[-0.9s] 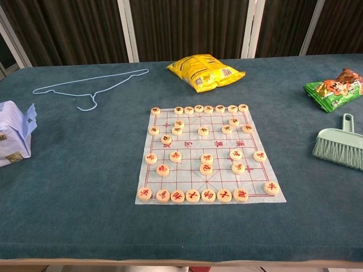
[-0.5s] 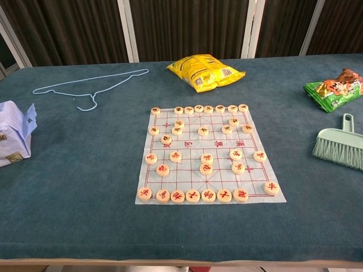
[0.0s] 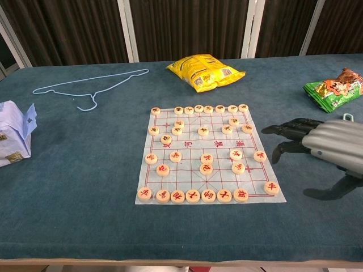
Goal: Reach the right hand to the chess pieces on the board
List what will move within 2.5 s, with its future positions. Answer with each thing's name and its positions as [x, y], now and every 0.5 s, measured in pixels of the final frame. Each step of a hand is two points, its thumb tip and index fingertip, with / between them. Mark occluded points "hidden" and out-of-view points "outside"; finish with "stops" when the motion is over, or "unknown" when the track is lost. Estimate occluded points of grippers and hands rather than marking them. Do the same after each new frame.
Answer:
round wooden red chariot chess piece: [272, 188] [272, 188] [272, 188] [272, 189] [263, 190] [257, 190]
right robot hand: [305, 192]/[274, 162] [282, 198]/[260, 176] [279, 196]/[265, 180] [277, 197]/[267, 183] [268, 198]/[256, 184] [269, 194]/[248, 176]

